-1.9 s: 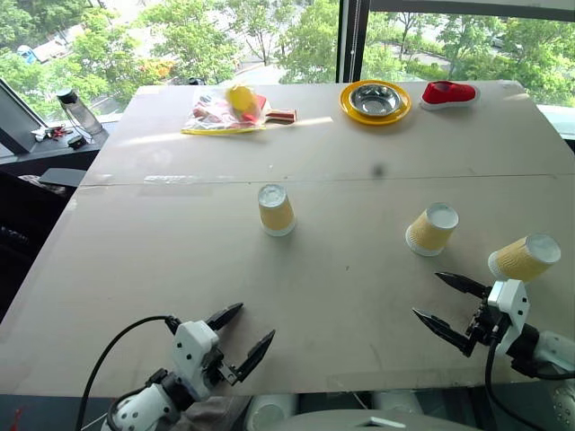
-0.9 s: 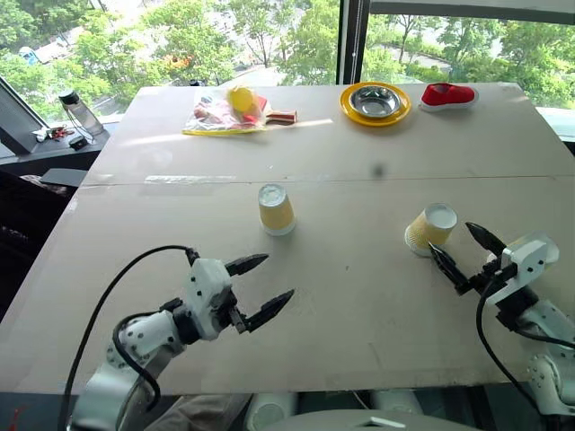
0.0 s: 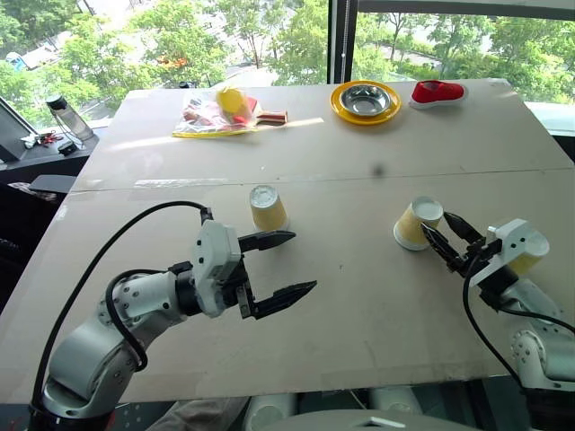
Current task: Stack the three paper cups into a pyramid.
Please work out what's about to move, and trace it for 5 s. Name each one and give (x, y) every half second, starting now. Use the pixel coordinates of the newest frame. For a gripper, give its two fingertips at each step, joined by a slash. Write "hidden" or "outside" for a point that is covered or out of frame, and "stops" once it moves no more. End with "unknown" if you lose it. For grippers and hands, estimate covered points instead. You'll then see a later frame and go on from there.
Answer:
yellow paper cup: (417, 224) (413, 222) (414, 223) (383, 209) (335, 205) (323, 208) stops
yellow paper cup: (515, 253) (515, 253) (515, 253) (511, 252) (509, 251) (511, 251) (513, 251) (514, 251) (514, 251) (514, 251) (481, 236)
left gripper: (296, 234)/(317, 282) (295, 232)/(316, 279) (296, 231)/(319, 278) (277, 226)/(305, 263) (254, 224)/(288, 251) (273, 212)/(307, 243) (314, 210)/(337, 254) (331, 214)/(348, 266) (332, 215)/(349, 268) (333, 215)/(350, 268) (315, 218)/(336, 265)
right gripper: (420, 223)/(443, 212) (406, 223)/(438, 206) (402, 217)/(433, 203) (369, 200)/(399, 186) (320, 198)/(348, 176) (333, 199)/(362, 173) (427, 206)/(474, 192) (495, 212)/(555, 213) (507, 216)/(562, 225) (507, 223)/(553, 234) (469, 216)/(506, 216)

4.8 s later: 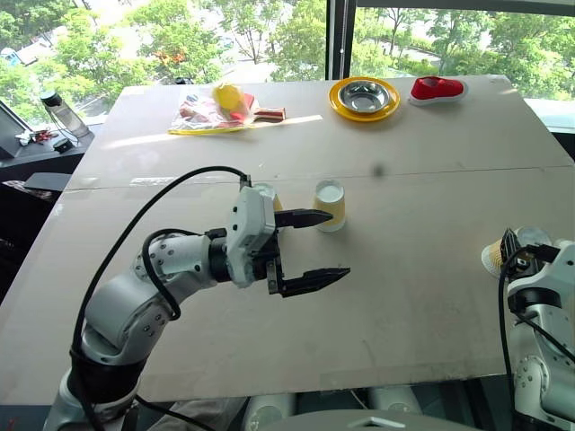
yellow paper cup: (267, 210) (262, 211) (262, 211) (262, 211) (262, 211) (268, 210) (271, 209) (272, 209) (287, 201) (323, 182) (345, 170)
yellow paper cup: (329, 206) (324, 206) stops
yellow paper cup: (517, 251) (428, 212) (356, 206) stops
left gripper: (333, 216)/(350, 269) (287, 220)/(314, 258) (265, 224)/(301, 251) (267, 217)/(303, 247) (260, 226)/(298, 252) (236, 201)/(277, 218) (241, 190)/(276, 204) (252, 188)/(280, 200) (274, 178)/(298, 191) (317, 153)/(337, 171) (344, 139)/(361, 160)
right gripper: (509, 228)/(549, 235) (411, 198)/(442, 188) (339, 195)/(372, 184) (338, 194)/(370, 183) (347, 191)/(381, 173) (367, 248)/(390, 213) (371, 275)/(390, 231) (372, 270)/(393, 226) (377, 263)/(401, 222) (391, 255)/(418, 217) (399, 247)/(431, 211)

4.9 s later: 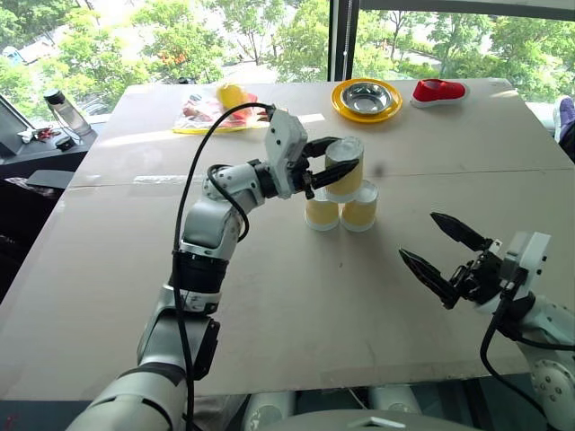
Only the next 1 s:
left gripper: (343, 139)/(359, 160) (349, 138)/(366, 162) (330, 95)/(358, 131)

